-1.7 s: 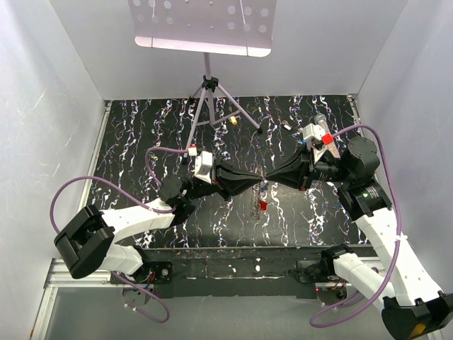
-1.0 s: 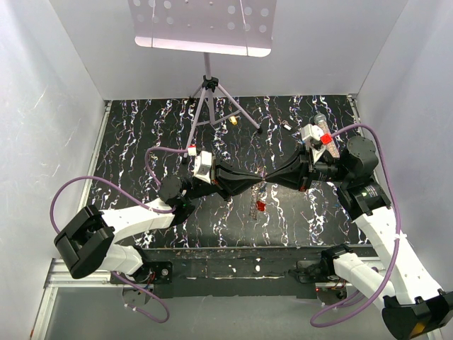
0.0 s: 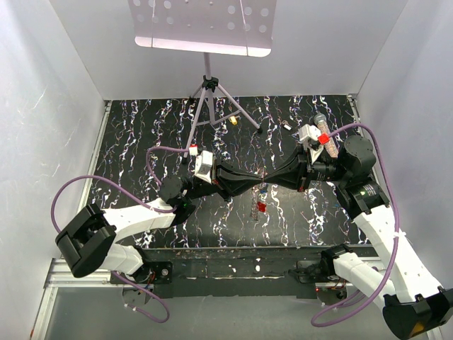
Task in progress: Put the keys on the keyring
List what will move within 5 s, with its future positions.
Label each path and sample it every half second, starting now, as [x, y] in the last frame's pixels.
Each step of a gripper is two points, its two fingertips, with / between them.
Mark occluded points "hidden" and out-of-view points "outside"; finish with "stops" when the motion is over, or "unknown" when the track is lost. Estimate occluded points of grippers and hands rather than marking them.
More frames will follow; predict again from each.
large metal keyring with small rings: [257, 195] [256, 195] [256, 197] [256, 197] [255, 197] [254, 197] [255, 199] [259, 205] [263, 211] stops
key with red tag: [261, 206] [261, 207] [260, 208] [261, 208] [260, 208] [260, 209] [260, 210] [262, 217] [267, 223] stops
key with blue tag: [263, 190] [263, 190] [262, 192] [263, 192] [261, 193] [260, 193] [260, 195] [264, 201] [270, 208] stops
robot's left gripper: [262, 178]/[262, 179] [262, 178]/[262, 179] [260, 180]/[261, 181] [260, 180]/[260, 181] [260, 180]/[260, 181] [260, 179]/[260, 181] [260, 179]/[260, 181] [245, 166]/[247, 185] [255, 182]/[254, 196] [264, 194]/[263, 203] [266, 195]/[266, 200]
robot's right gripper: [263, 178]/[263, 178] [263, 179]/[263, 179] [266, 181]/[266, 174] [264, 179]/[264, 176] [263, 180]/[263, 178] [262, 182]/[262, 180] [261, 181]/[261, 181] [265, 192]/[265, 192] [270, 199]/[270, 199] stops

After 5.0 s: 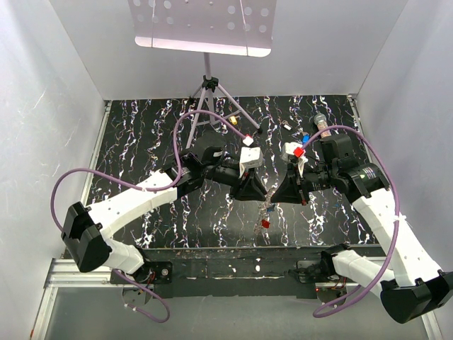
large metal keyring with small rings: [264, 210] [265, 210] [262, 209] [259, 201] [261, 187] [260, 187] [260, 186] [258, 186] [256, 185] [253, 187] [252, 204]
key with red tag: [265, 223] [265, 223] [264, 222] [264, 211] [268, 196] [268, 195] [268, 193] [267, 193] [263, 194] [257, 198] [257, 212]
key with blue tag: [270, 208] [270, 208] [267, 206] [266, 194] [266, 179] [265, 175] [264, 171] [263, 170] [263, 174] [262, 179] [260, 195]
robot's left gripper: [266, 195]/[266, 200] [269, 198]/[269, 201] [267, 199]/[267, 200] [263, 181]/[264, 182] [262, 172]/[263, 173] [261, 168]/[261, 169] [260, 168]/[261, 169] [260, 168]/[261, 169] [260, 170]/[260, 171] [258, 170]/[258, 171] [256, 186]/[256, 188]
robot's right gripper: [270, 199]/[270, 199] [270, 198]/[270, 198] [271, 203]/[271, 191] [275, 202]/[277, 188] [268, 177]/[271, 169] [262, 174]/[265, 166] [265, 170]/[265, 169] [265, 171]/[265, 171] [265, 176]/[265, 176] [265, 187]/[268, 177] [268, 207]/[268, 192]

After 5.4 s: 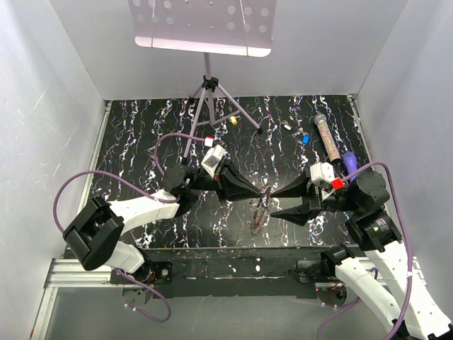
key with blue tag: [265, 201] [265, 203] [265, 204] [266, 204] [266, 203] [266, 204] [267, 211] [267, 213] [267, 213] [267, 212] [266, 207]
robot's left gripper: [262, 192]/[261, 194] [264, 193]/[264, 194] [265, 193]/[264, 194] [265, 192]/[264, 193] [265, 190]/[265, 191] [262, 185]/[261, 189] [256, 174]/[253, 186] [258, 194]/[255, 204] [263, 197]/[262, 205] [266, 200]/[265, 205] [265, 201]/[265, 203]
robot's right gripper: [270, 212]/[269, 195] [270, 199]/[271, 192] [269, 194]/[269, 190] [267, 194]/[267, 190] [265, 192]/[265, 192] [265, 192]/[265, 192] [267, 201]/[267, 201] [267, 205]/[267, 205] [266, 204]/[266, 204] [266, 203]/[266, 203] [267, 206]/[267, 198]

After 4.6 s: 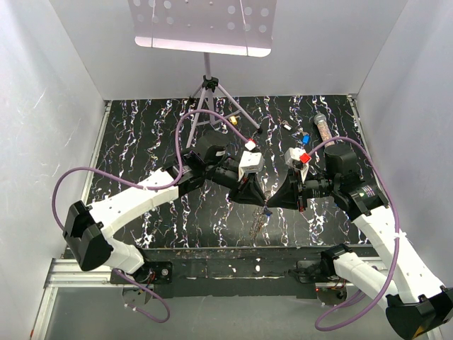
large metal keyring with small rings: [260, 215] [260, 214] [262, 205] [263, 196] [256, 199] [259, 202] stops
key with red tag: [260, 227] [260, 223] [264, 213] [269, 203] [257, 209] [260, 214] stops
key with blue tag: [267, 212] [265, 206] [267, 197] [268, 189] [263, 193] [264, 196] stops
robot's left gripper: [266, 202]/[265, 205] [261, 201]/[261, 203] [261, 169]/[262, 170] [265, 177]/[265, 179] [261, 181]/[261, 183] [261, 186]/[261, 188] stops
robot's right gripper: [266, 203]/[266, 203] [270, 202]/[271, 188] [271, 192]/[274, 176] [270, 177]/[275, 165] [269, 189]/[270, 178] [268, 191]/[267, 184] [266, 190]/[266, 187] stops

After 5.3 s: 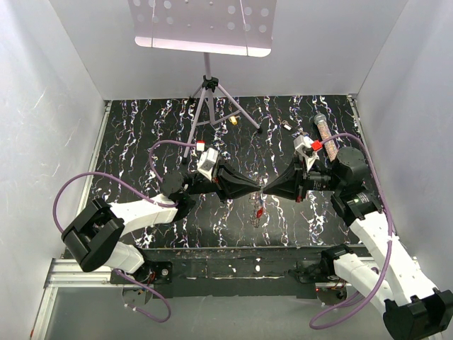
large metal keyring with small rings: [256, 203] [256, 200] [253, 201] [253, 202] [253, 201] [255, 203] [266, 216] [273, 216] [275, 222] stops
key with red tag: [260, 212] [255, 211] [256, 212] [256, 211] [255, 209] [257, 212] [269, 225] [273, 227] [279, 234] stops
key with blue tag: [260, 198] [261, 196] [260, 197] [260, 198] [259, 198] [259, 198] [271, 211] [280, 216] stops
robot's left gripper: [261, 186]/[261, 187] [259, 184]/[259, 186] [259, 184]/[259, 186] [259, 184]/[259, 185] [259, 183]/[259, 185] [257, 176]/[256, 186] [251, 157]/[251, 180] [260, 183]/[263, 204] [271, 184]/[270, 205] [273, 192]/[273, 200] [278, 197]/[278, 205]
robot's right gripper: [263, 189]/[263, 189] [266, 192]/[265, 184] [262, 190]/[261, 182] [260, 190]/[260, 186] [259, 187]/[259, 186] [259, 189]/[259, 189] [272, 202]/[272, 202] [280, 205]/[280, 205] [281, 213]/[281, 213] stops

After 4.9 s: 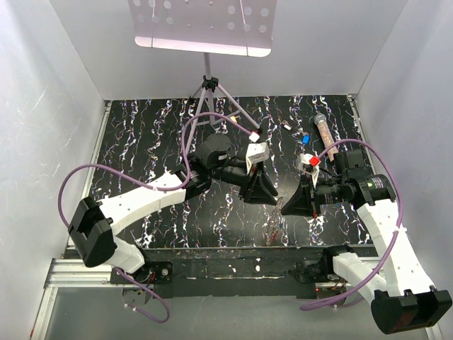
large metal keyring with small rings: [274, 222] [273, 222] [273, 223] [273, 223] [273, 223] [272, 222] [263, 217] [263, 203] [264, 201] [256, 203] [258, 204]
key with red tag: [275, 234] [277, 232] [276, 233] [276, 234] [276, 234] [275, 233] [266, 229] [267, 210] [273, 207] [268, 211] [264, 214]
key with blue tag: [280, 220] [280, 220] [280, 220] [280, 220] [280, 220] [278, 219] [270, 213] [268, 195] [268, 193] [265, 195] [263, 198]
robot's left gripper: [277, 196]/[277, 203] [279, 204]/[279, 209] [280, 207]/[280, 212] [280, 209]/[280, 211] [280, 209]/[280, 212] [280, 210]/[280, 211] [268, 207]/[268, 208] [263, 186]/[263, 188] [262, 184]/[262, 186] [259, 189]/[259, 190] [258, 188]/[258, 189]
robot's right gripper: [280, 211]/[280, 211] [280, 210]/[280, 210] [280, 210]/[280, 210] [280, 210]/[280, 210] [280, 210]/[280, 210] [280, 211]/[280, 211] [283, 207]/[283, 198] [280, 201]/[278, 190] [273, 183]/[273, 174] [268, 192]/[267, 183] [266, 187]/[266, 184]

